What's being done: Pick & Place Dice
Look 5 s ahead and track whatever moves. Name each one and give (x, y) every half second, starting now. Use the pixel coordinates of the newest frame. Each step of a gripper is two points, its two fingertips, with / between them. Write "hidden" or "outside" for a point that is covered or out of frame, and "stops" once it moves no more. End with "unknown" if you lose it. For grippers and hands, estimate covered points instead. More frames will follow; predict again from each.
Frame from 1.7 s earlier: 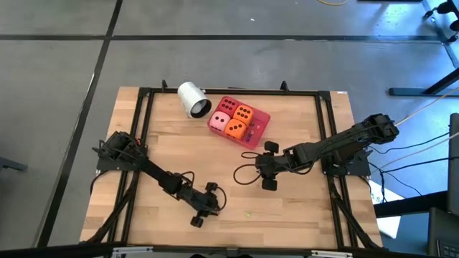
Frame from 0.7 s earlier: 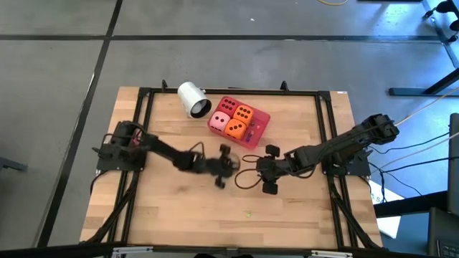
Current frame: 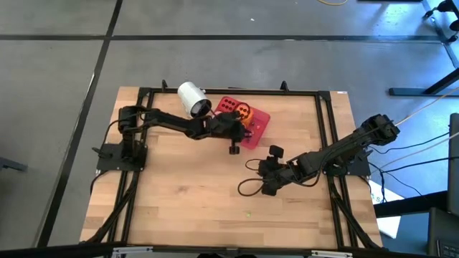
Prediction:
robot's left gripper: (251, 134)/(251, 137) (251, 135)/(251, 138) (249, 134)/(249, 137) (252, 134)/(252, 139) (243, 138)/(243, 143) (231, 136)/(231, 141) (224, 142)/(224, 148) (221, 147)/(222, 152) stops
robot's right gripper: (258, 173)/(259, 165) (257, 172)/(259, 164) (257, 172)/(259, 164) (257, 172)/(259, 164) (259, 184)/(258, 176) (264, 189)/(261, 181) (259, 197)/(255, 190) (253, 218)/(248, 212) (250, 220)/(244, 214) stops

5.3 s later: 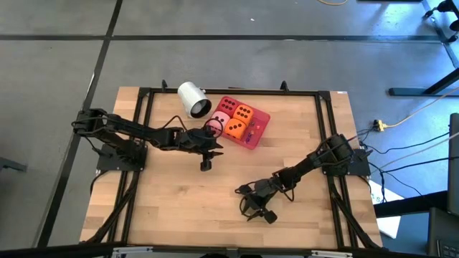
small green die: (249, 214) (247, 215) hidden hidden hidden hidden hidden hidden hidden hidden (260, 128)
robot's left gripper: (223, 148)/(223, 153) (223, 148)/(223, 153) (223, 148)/(223, 153) (219, 148)/(219, 153) (216, 149)/(216, 154) (216, 149)/(216, 154) (216, 149)/(216, 154) (215, 147)/(216, 152) (205, 132)/(206, 135) (196, 129)/(196, 129) (186, 123)/(186, 124)
robot's right gripper: (248, 220)/(243, 214) (246, 217)/(243, 214) (246, 209)/(243, 206) (244, 161)/(243, 157) (252, 130)/(252, 127) (256, 125)/(256, 121) (256, 125)/(257, 120) (250, 123)/(251, 117) (267, 124)/(267, 124) (284, 135)/(284, 135) (282, 137)/(282, 137)

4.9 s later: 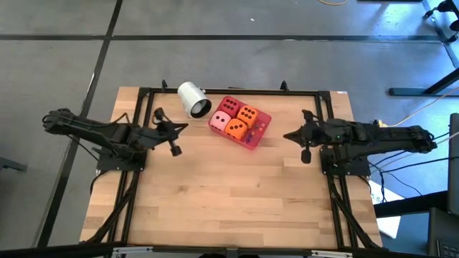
robot's left gripper: (188, 124)/(188, 124) (180, 123)/(180, 123) (176, 126)/(176, 126) (176, 129)/(176, 129) (177, 131)/(177, 131) stops
robot's right gripper: (284, 137)/(284, 137) (282, 139)/(282, 139) (282, 135)/(282, 135) (282, 133)/(282, 133) (282, 135)/(282, 135) (290, 138)/(290, 137) (290, 138)/(290, 138) (296, 138)/(296, 138) (297, 137)/(297, 137) (293, 140)/(293, 139) (289, 145)/(289, 144)

